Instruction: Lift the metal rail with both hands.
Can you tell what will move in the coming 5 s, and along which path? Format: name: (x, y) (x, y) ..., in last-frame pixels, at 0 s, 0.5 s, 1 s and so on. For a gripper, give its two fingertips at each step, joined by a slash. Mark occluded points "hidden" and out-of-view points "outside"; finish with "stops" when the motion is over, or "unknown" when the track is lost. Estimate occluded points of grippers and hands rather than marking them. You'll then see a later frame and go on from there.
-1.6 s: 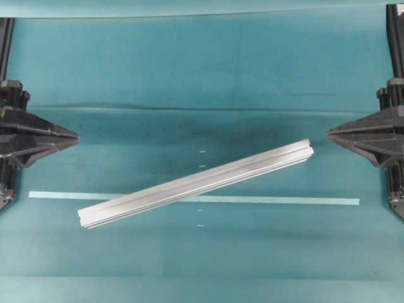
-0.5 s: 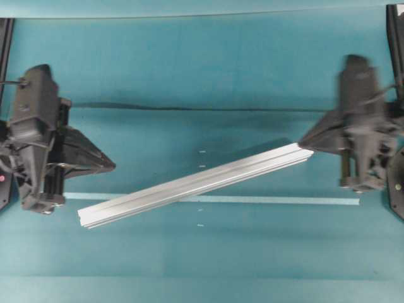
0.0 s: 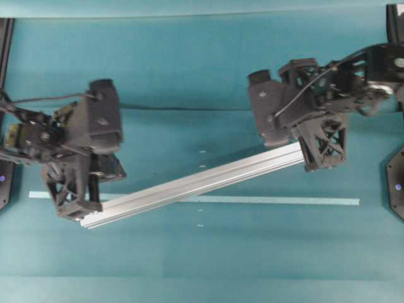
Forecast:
silver metal rail: (196, 184) (196, 184) (196, 184) (196, 184) (196, 184) (196, 184) (196, 184) (196, 184) (196, 184) (196, 183) (192, 172)
robot's left gripper: (130, 175)/(130, 175) (132, 182)/(132, 182) (125, 167)/(129, 206) (124, 168)/(133, 213) (123, 176)/(133, 218) (126, 182)/(136, 222) (129, 186)/(139, 224) (129, 187)/(138, 224) (139, 200)/(142, 215) (138, 200)/(142, 215) (126, 190)/(130, 206)
robot's right gripper: (276, 137)/(276, 137) (271, 139)/(270, 136) (275, 158)/(257, 114) (276, 163)/(258, 122) (276, 174)/(258, 136) (272, 180)/(256, 143) (274, 183)/(257, 148) (275, 180)/(259, 146) (275, 172)/(267, 156) (275, 172)/(267, 156) (274, 162)/(266, 145)

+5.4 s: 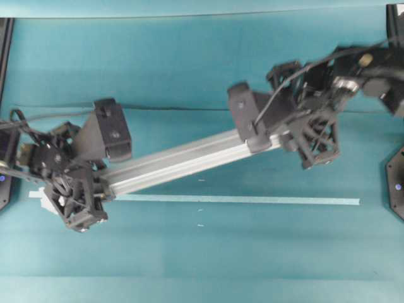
silver metal rail: (189, 162) (185, 147) (182, 131) (182, 126) (183, 125) (188, 118) (196, 126) (196, 147) (194, 160) (196, 172) (199, 179)
robot's left gripper: (116, 179)/(120, 195) (107, 164)/(112, 182) (98, 153)/(104, 174) (99, 150)/(105, 171) (97, 143)/(102, 164) (104, 107)/(107, 128) (118, 115)/(120, 134) (119, 137)/(120, 154) (124, 150)/(125, 166) (127, 161)/(128, 177) (132, 169)/(134, 184)
robot's right gripper: (281, 146)/(273, 126) (279, 120)/(271, 98) (284, 114)/(277, 89) (288, 109)/(281, 83) (290, 117)/(284, 91) (307, 140)/(307, 115) (305, 150)/(305, 126) (296, 163)/(296, 143) (288, 177)/(287, 159) (283, 189)/(282, 172) (285, 195)/(284, 178)

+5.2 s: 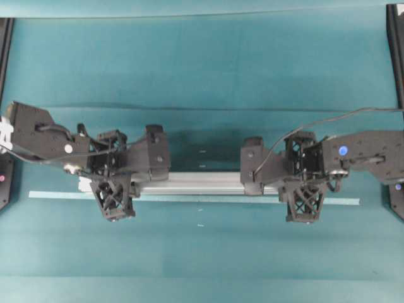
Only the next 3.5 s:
robot's left gripper: (134, 175)/(135, 189) (132, 173)/(134, 188) (136, 174)/(137, 188) (140, 176)/(141, 191) (138, 164)/(141, 203) (126, 150)/(127, 192) (110, 133)/(110, 181) (99, 114)/(99, 165)
robot's right gripper: (284, 197)/(283, 181) (281, 199)/(280, 182) (279, 199)/(278, 183) (278, 211)/(277, 180) (282, 217)/(280, 178) (272, 191)/(273, 150) (287, 157)/(290, 109) (339, 124)/(344, 72)

